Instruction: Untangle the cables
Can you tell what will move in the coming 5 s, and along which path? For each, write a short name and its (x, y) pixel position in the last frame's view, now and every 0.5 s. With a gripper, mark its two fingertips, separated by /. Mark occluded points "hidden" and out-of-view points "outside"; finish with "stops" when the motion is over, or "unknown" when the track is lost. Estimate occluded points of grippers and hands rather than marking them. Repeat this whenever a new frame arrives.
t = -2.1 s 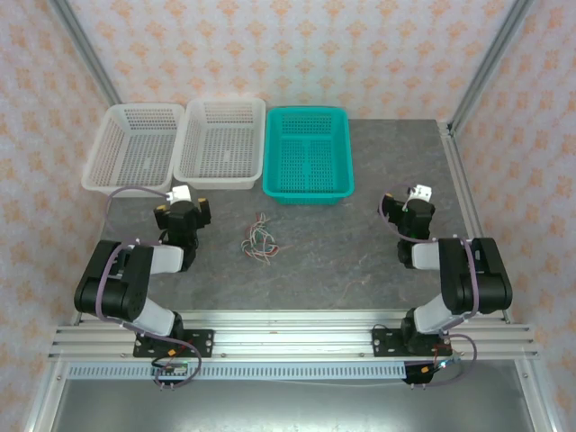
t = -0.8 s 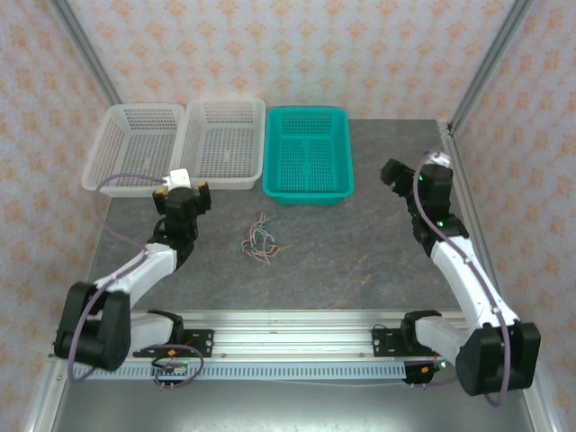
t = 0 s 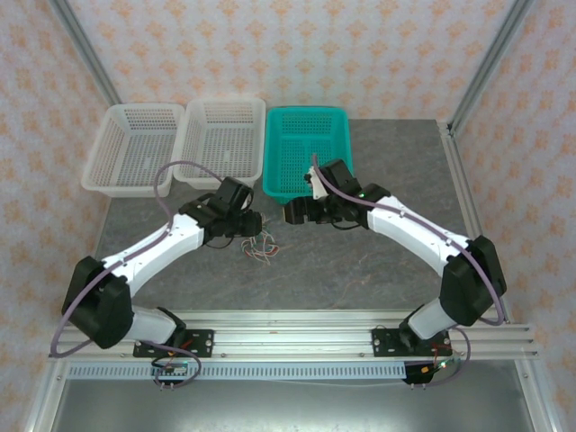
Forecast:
white cable: (260, 241) (260, 241) (260, 243) (260, 243) (261, 243) (279, 229) (301, 223) (314, 212) (289, 216) (295, 212) (301, 208)
white cable: (259, 243) (259, 243) (260, 245) (260, 245) (261, 245) (269, 232) (291, 231) (316, 222) (285, 229) (295, 224) (305, 220)
white cable: (261, 243) (261, 243) (261, 245) (261, 245) (261, 245) (269, 233) (291, 231) (317, 224) (286, 230) (296, 226) (306, 222)
red cable: (262, 243) (262, 243) (262, 245) (262, 245) (262, 245) (269, 236) (291, 233) (318, 225) (289, 233) (297, 228) (306, 222)
green cable: (258, 240) (258, 240) (258, 242) (258, 242) (258, 242) (264, 234) (285, 231) (315, 221) (286, 228) (296, 224) (305, 219)
robot's left gripper: (247, 225)/(257, 224) (252, 232)/(259, 232) (259, 234)/(265, 234) (259, 230)/(260, 230) (259, 230)/(259, 230) (247, 227)/(252, 227) (244, 230)/(254, 229) (265, 199)/(284, 209) (296, 204)/(297, 205) (301, 200)/(301, 200) (309, 203)/(309, 203)
robot's right gripper: (288, 215)/(311, 214) (288, 218)/(310, 218) (278, 244)/(299, 242) (267, 260)/(281, 259) (274, 258)/(274, 258) (309, 232)/(309, 233) (330, 199)/(330, 199) (310, 181)/(311, 181) (300, 188)/(301, 188) (317, 208)/(336, 207) (310, 227)/(318, 226)

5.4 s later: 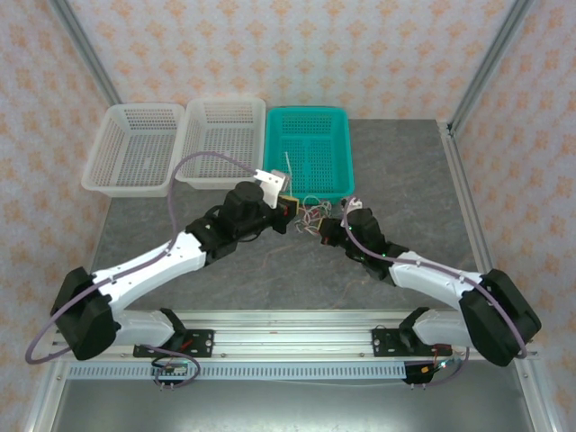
white cable: (305, 205) (299, 213) (293, 220) (287, 228) (265, 221) (243, 213) (220, 206) (222, 197) (224, 187) (216, 174) (171, 141)
white cable: (313, 217) (310, 225) (308, 233) (305, 240) (314, 248) (324, 256) (333, 264) (341, 262) (350, 261) (357, 260) (357, 259)
white cable: (314, 219) (311, 225) (309, 232) (306, 239) (317, 251) (328, 262) (339, 274) (350, 275) (361, 276) (370, 277) (372, 276)
red cable: (312, 218) (308, 225) (304, 232) (300, 239) (312, 250) (325, 260) (337, 271) (346, 270) (356, 268) (363, 267) (365, 263)
green cable: (312, 216) (307, 225) (302, 235) (296, 244) (310, 253) (324, 261) (338, 270) (349, 269) (360, 269) (369, 268) (370, 267)
robot's left gripper: (297, 201)/(297, 201) (229, 189)/(229, 189) (220, 198)/(220, 198) (270, 207)/(270, 208) (270, 203)/(270, 203) (236, 188)/(236, 188) (160, 182)/(160, 182) (125, 185)/(125, 185) (159, 164)/(159, 164) (191, 136)/(191, 136) (168, 111)/(168, 111)
robot's right gripper: (323, 222)/(323, 222) (356, 235)/(357, 236) (366, 226)/(367, 228) (358, 227)/(376, 236) (283, 249)/(297, 236) (280, 246)/(282, 245) (311, 256)/(315, 255) (347, 250)/(354, 255) (341, 235)/(363, 247) (309, 220)/(326, 223) (324, 243)/(337, 247)

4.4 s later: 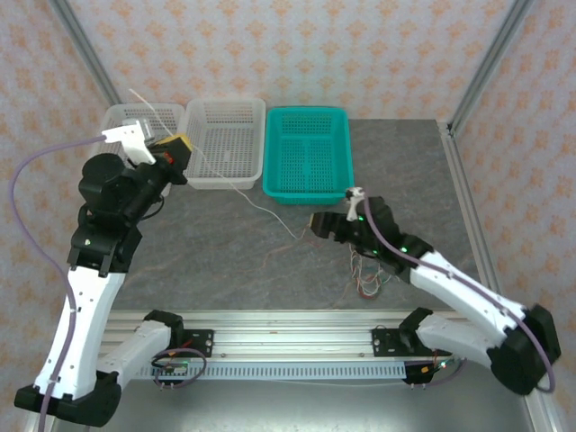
white cable: (225, 180) (180, 148) hidden hidden (272, 77) (299, 85) (300, 117) (296, 145) (302, 162) (306, 173) (306, 173)
robot's left gripper: (183, 136)/(183, 136) (167, 120)/(167, 120) (162, 48)/(162, 48) outside (280, 27)/(280, 27) outside (294, 35)/(294, 35) (319, 131)/(319, 131) (298, 113)/(327, 120) (306, 170)/(328, 190) (303, 220)/(324, 232)
robot's right gripper: (316, 218)/(338, 220) (325, 243)/(336, 247) (321, 230)/(341, 237) (336, 215)/(358, 224) (341, 223)/(364, 232) (341, 226)/(364, 235) (343, 226)/(366, 235) (343, 227)/(367, 236) (358, 219)/(383, 231) (371, 235)/(395, 253) (366, 253)/(368, 254)

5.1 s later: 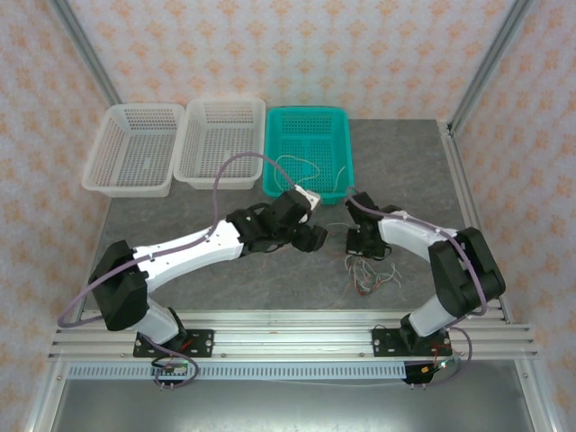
white cable: (353, 256) (325, 268) (314, 262) (312, 261) (306, 251) (278, 210) (267, 211) (268, 220) (258, 221) (237, 215) (220, 210)
white cable: (371, 275) (351, 278) (338, 273) (335, 272) (336, 269) (338, 258) (335, 255) (318, 258) (305, 258) (292, 256) (288, 254)
red cable: (357, 264) (324, 270) (315, 260) (313, 258) (319, 252) (343, 228) (341, 235) (322, 244) (313, 248) (308, 250) (312, 253)
green cable: (359, 260) (326, 266) (316, 252) (314, 249) (318, 246) (331, 232) (323, 236) (305, 244) (295, 246) stops
robot's left gripper: (300, 222)/(321, 233) (259, 222)/(281, 227) (261, 245)/(276, 249) (273, 251)/(279, 252) (274, 243)/(274, 243) (221, 199)/(222, 199) (229, 201)/(229, 201) (256, 224)/(256, 224) (242, 211)/(242, 211) (236, 211)/(236, 211) (149, 199)/(149, 199)
robot's right gripper: (359, 253)/(360, 253) (326, 263)/(327, 263) (315, 253)/(316, 253) (314, 253)/(315, 253) (321, 253)/(322, 253) (366, 252)/(366, 253) (363, 246)/(369, 252) (339, 235)/(358, 237) (320, 230)/(336, 218) (309, 242)/(312, 236) (320, 237)/(320, 237)

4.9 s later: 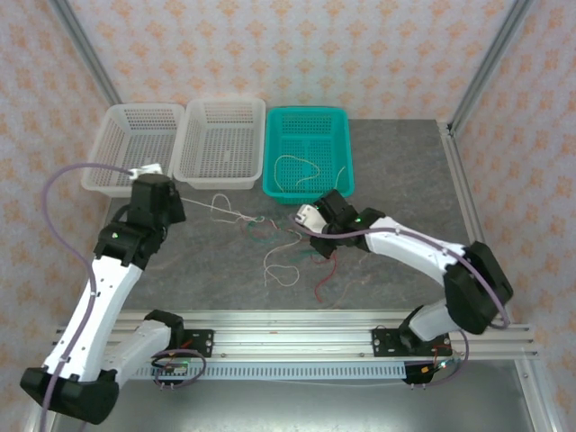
white cable: (220, 210) hidden (128, 200) (199, 136) (265, 93) (293, 124) (307, 158) (304, 165) stops
white cable: (282, 255) (312, 251) (317, 252) (303, 251) (298, 244) (300, 241) (301, 242) (305, 243) (309, 242) (313, 238) (317, 234)
red cable: (304, 251) (345, 261) (350, 263) (334, 258) (334, 255) (337, 255) (332, 253) (322, 249) (317, 244) (315, 239) (313, 233)
green cable: (285, 242) (325, 253) (329, 255) (316, 251) (316, 247) (318, 245) (315, 244) (308, 241) (305, 236) (305, 230) (304, 223)
robot's left gripper: (163, 198)/(163, 198) (108, 200)/(109, 200) (125, 171)/(125, 171) (122, 90)/(122, 90) (239, 19)/(239, 19) (270, 49)/(270, 49) (286, 126)/(306, 130) (243, 109)/(272, 124) (246, 205)/(268, 219) (260, 232)/(279, 249) (268, 226)/(288, 242)
robot's right gripper: (316, 239)/(316, 238) (354, 247)/(355, 246) (369, 252)/(370, 251) (344, 246)/(344, 246) (345, 241)/(345, 241) (351, 246)/(351, 246) (353, 247)/(353, 246) (345, 241)/(346, 241) (333, 247)/(333, 247) (329, 256)/(330, 256) (324, 242)/(324, 242)

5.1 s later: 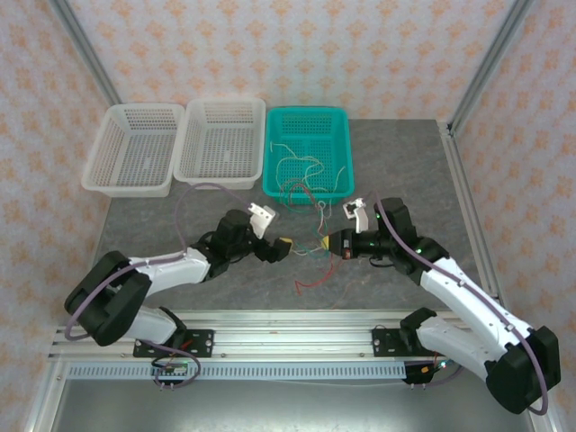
white cable: (318, 233) (321, 247) (324, 246) (327, 245) (327, 245) (327, 245) (320, 236) (312, 220) (313, 202) (285, 193) (325, 136)
red cable: (313, 232) (320, 241) (317, 263) (316, 268) stops
green cable: (304, 221) (317, 227) (317, 247) stops
robot's left gripper: (269, 225)/(290, 241) (278, 217)/(300, 233) (271, 212)/(293, 230) (272, 219)/(293, 237) (270, 222)/(292, 239) (270, 221)/(291, 239) (276, 207)/(297, 227) (310, 193)/(328, 217) (305, 201)/(305, 201) (298, 143)/(298, 143) (307, 87)/(307, 87)
robot's right gripper: (324, 243)/(324, 243) (330, 245)/(330, 245) (326, 271)/(340, 273) (361, 243)/(374, 249) (364, 259)/(377, 274) (369, 264)/(369, 264) (362, 184)/(362, 184) (319, 153)/(319, 153) (335, 133)/(335, 133) (340, 191)/(361, 200) (362, 205)/(381, 218)

